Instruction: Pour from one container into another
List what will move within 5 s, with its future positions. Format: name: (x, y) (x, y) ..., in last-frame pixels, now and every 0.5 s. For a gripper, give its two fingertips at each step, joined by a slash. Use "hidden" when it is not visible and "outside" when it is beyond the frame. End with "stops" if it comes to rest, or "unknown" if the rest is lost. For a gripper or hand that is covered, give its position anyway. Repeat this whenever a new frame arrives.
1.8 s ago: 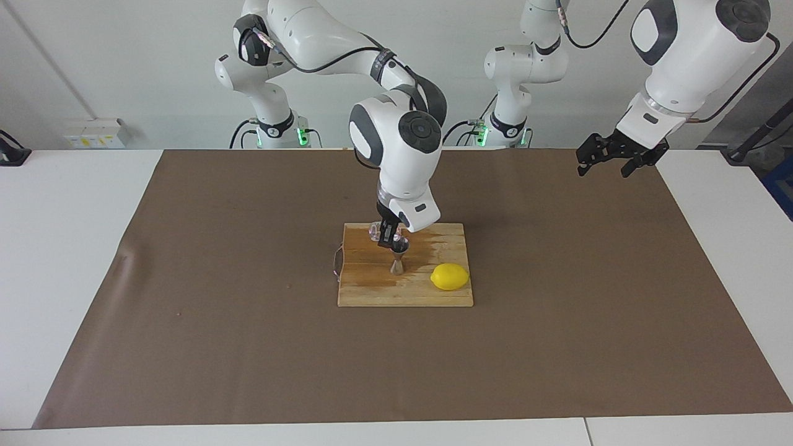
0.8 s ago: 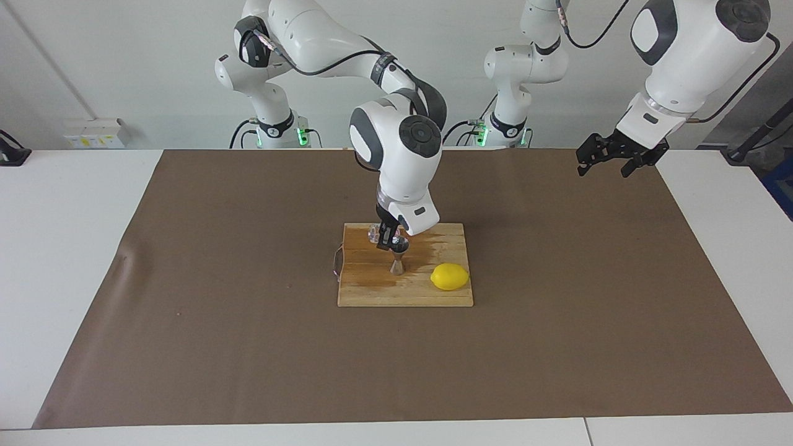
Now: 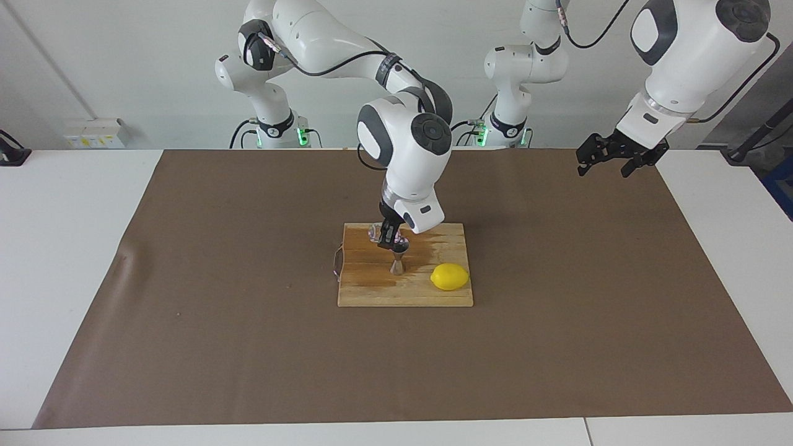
small clear glass: (383, 235) (383, 235) (384, 235) (389, 237) (394, 239) (328, 257) (254, 272) (216, 268) (222, 260) (226, 264) (229, 268)
robot's right gripper: (382, 245)/(386, 228) (382, 245)/(386, 229) (382, 245)/(387, 229) (387, 244)/(392, 228) (392, 247)/(398, 230) (338, 269)/(345, 249) (249, 293)/(256, 272) (209, 287)/(214, 268) (232, 272)/(236, 255) (232, 280)/(238, 263) (237, 281)/(242, 265)

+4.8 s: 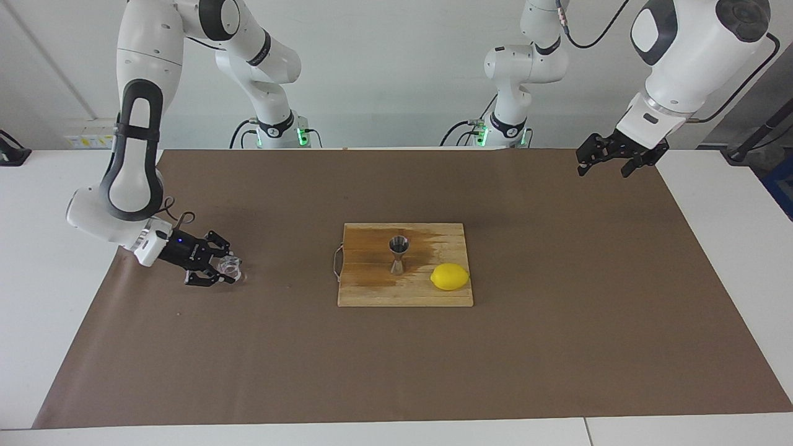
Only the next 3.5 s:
robot's left gripper: (584, 172)/(624, 173) (584, 172)/(624, 173) (584, 172)/(624, 173) (587, 173)/(628, 174) (590, 173)/(629, 172) (599, 182)/(640, 180) stops
robot's right gripper: (235, 281)/(240, 265) (239, 280)/(244, 264) (231, 285)/(242, 254) (224, 266)/(245, 231) (188, 261)/(225, 233) (179, 233)/(225, 226) (152, 179)/(199, 181) (143, 161)/(190, 164)

